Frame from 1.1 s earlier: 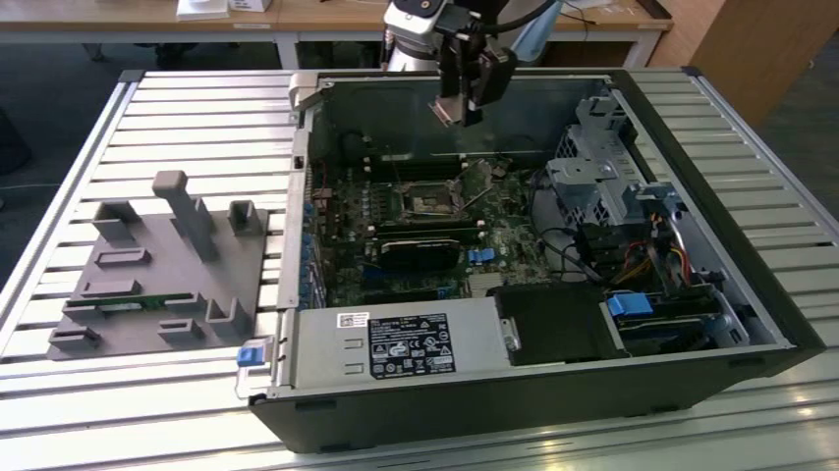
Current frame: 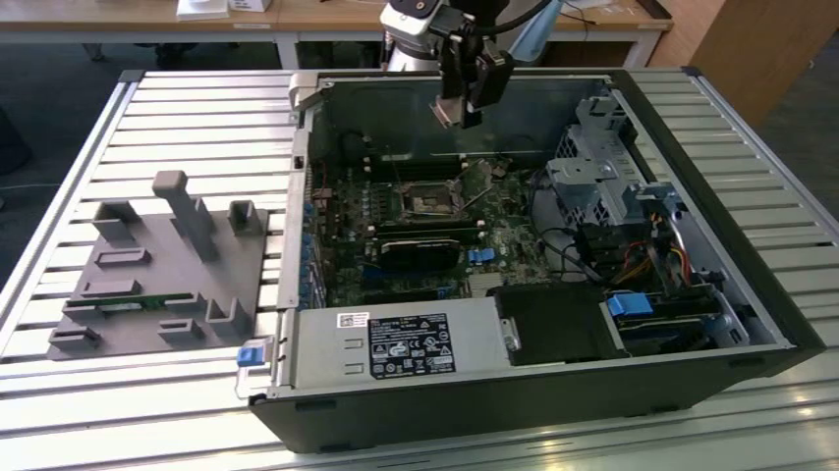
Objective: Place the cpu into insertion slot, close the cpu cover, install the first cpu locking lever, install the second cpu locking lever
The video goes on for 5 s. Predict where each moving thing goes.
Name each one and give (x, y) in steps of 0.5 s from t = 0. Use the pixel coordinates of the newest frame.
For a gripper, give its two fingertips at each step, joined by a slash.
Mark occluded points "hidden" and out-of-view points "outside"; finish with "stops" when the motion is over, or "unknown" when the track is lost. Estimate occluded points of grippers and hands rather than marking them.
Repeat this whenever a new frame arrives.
silver CPU chip: (454, 110) (454, 110) (454, 111) (454, 112) (454, 114) (454, 115) (454, 117) (454, 122) (453, 125) stops
gripper: (467, 134)/(451, 110) (467, 135)/(451, 111) (467, 136)/(451, 112) (467, 136)/(451, 113) (467, 137)/(451, 113) (466, 138)/(451, 114) (466, 141)/(451, 117) (465, 146)/(452, 121) (463, 149)/(452, 125) stops

